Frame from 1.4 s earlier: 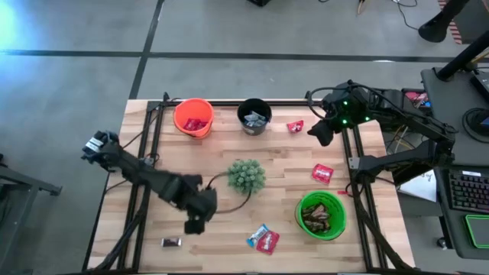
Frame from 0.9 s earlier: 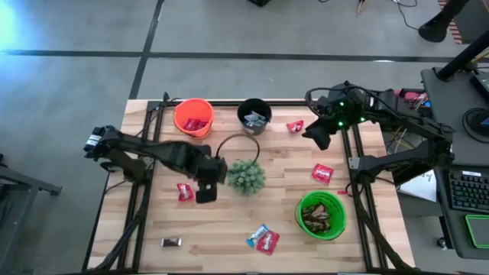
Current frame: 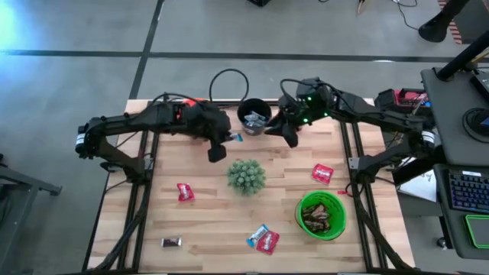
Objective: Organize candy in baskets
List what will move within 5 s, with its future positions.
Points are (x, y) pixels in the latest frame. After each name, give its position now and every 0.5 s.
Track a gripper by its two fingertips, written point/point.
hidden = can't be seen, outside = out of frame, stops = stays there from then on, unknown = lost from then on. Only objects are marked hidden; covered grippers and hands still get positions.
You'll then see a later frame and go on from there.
blue and white candy bar: (235, 137) (234, 131) (233, 126) (233, 122) (231, 121) (237, 116) (251, 111) (254, 117) stops
robot's left gripper: (232, 138)/(232, 138) (236, 131)/(236, 131) (236, 125)/(236, 125) (236, 125)/(236, 125) (235, 120)/(236, 124) (230, 118)/(231, 128) (217, 126)/(218, 135) (205, 131)/(206, 140) (209, 131)/(210, 140) (213, 136)/(215, 144) (216, 135)/(218, 143)
robot's right gripper: (265, 132)/(265, 127) (248, 135)/(248, 127) (236, 133)/(237, 125) (234, 125)/(234, 123) (234, 124)/(234, 123) (240, 117)/(240, 117) (254, 104)/(255, 104) (255, 108)/(257, 106) (260, 99)/(263, 97) (285, 103)/(288, 99) (284, 139)/(284, 135)

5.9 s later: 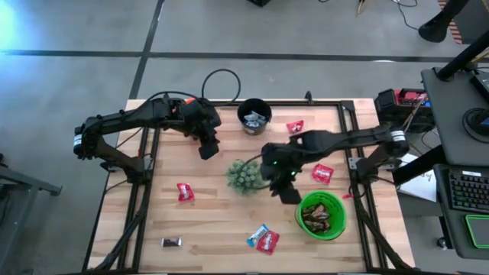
robot's left gripper: (216, 134)/(219, 141) (215, 134)/(217, 142) (215, 134)/(217, 143) (214, 135)/(215, 143) (213, 135)/(214, 144) (213, 135)/(214, 144) (211, 136)/(212, 145) (210, 137)/(211, 145) stops
robot's right gripper: (273, 195)/(271, 191) (265, 208)/(263, 201) (263, 220)/(260, 212) (265, 232)/(263, 224) (265, 232)/(263, 225) (263, 235)/(260, 228) (263, 235)/(261, 228) (263, 233)/(263, 232) (262, 232)/(262, 232) (263, 235)/(263, 234) (262, 236)/(260, 229)

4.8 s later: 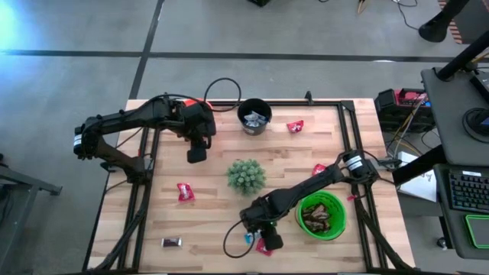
blue and white candy bar: (256, 235) (256, 235) (256, 235) (256, 235) (257, 228) hidden hidden hidden hidden (254, 95) (255, 111)
robot's left gripper: (208, 138)/(208, 146) (208, 138)/(208, 146) (208, 138)/(208, 146) (207, 138)/(208, 146) (207, 138)/(207, 146) (202, 138)/(204, 146) (195, 130)/(197, 138) (192, 131)/(194, 140) stops
robot's right gripper: (263, 237)/(261, 231) (262, 237)/(259, 229) (262, 236)/(259, 229) (263, 234)/(263, 234) (263, 229)/(263, 229) (256, 204)/(256, 204) (247, 163)/(247, 163) (255, 122)/(255, 121) (267, 99)/(267, 99) (261, 100)/(261, 99) (260, 101)/(261, 97)

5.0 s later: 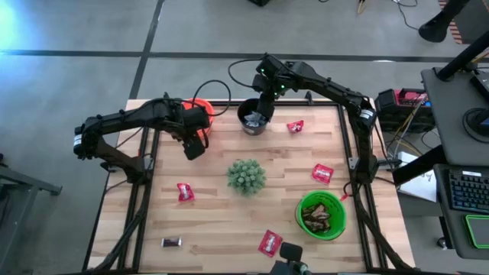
robot's left gripper: (190, 134)/(195, 142) (184, 136)/(190, 145) (185, 145)/(188, 155) (178, 152)/(184, 161) (167, 164)/(175, 169) (178, 169)/(187, 173) (179, 180)/(188, 184) (178, 188)/(189, 188) stops
robot's right gripper: (260, 101)/(261, 97) (262, 97)/(264, 92) (270, 88)/(273, 83) (274, 93)/(278, 89) (272, 99)/(275, 95) (277, 106)/(280, 101) (278, 105)/(280, 101) (278, 105)/(281, 100) (275, 112)/(278, 106) (273, 119)/(275, 113) (272, 121)/(274, 115)

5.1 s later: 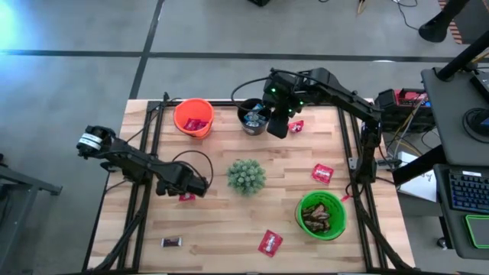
crumpled red candy packet: (186, 192) (188, 189) hidden hidden (193, 164) (196, 154) (194, 131) (187, 114) (187, 105) (191, 109) (193, 121)
robot's left gripper: (181, 192)/(190, 191) (187, 190)/(188, 190) (192, 187)/(192, 187) (194, 174)/(194, 174) (194, 168)/(194, 168) (201, 159)/(201, 159) (195, 131)/(195, 131) (190, 114)/(190, 114) (191, 99)/(191, 99) stops
robot's right gripper: (272, 121)/(274, 115) (272, 121)/(274, 115) (272, 121)/(274, 115) (272, 120)/(274, 115) (271, 129)/(274, 125) (271, 140)/(273, 135) (266, 142)/(268, 136) (270, 123)/(272, 117) (278, 105)/(280, 99) (285, 94)/(287, 89) (289, 89)/(292, 84)

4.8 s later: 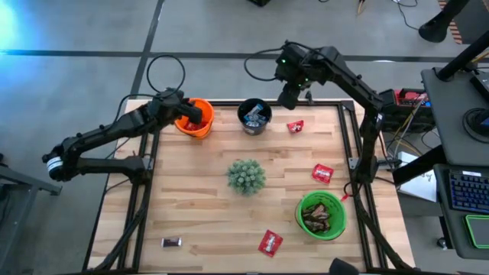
robot's left gripper: (190, 99)/(195, 101) (194, 98)/(198, 100) (198, 97)/(202, 100) (198, 97)/(202, 100) (199, 98)/(203, 101) (199, 98)/(203, 101) (200, 97)/(204, 100) (200, 91)/(204, 94) (192, 89)/(197, 91) stops
robot's right gripper: (287, 91)/(290, 86) (292, 86)/(294, 81) (295, 99)/(299, 94) (297, 114)/(301, 109) (313, 135)/(317, 131) (317, 141)/(321, 137) (325, 156)/(331, 151) (323, 164)/(328, 159) (323, 168)/(328, 163) (322, 171)/(327, 166) (323, 175)/(329, 170)

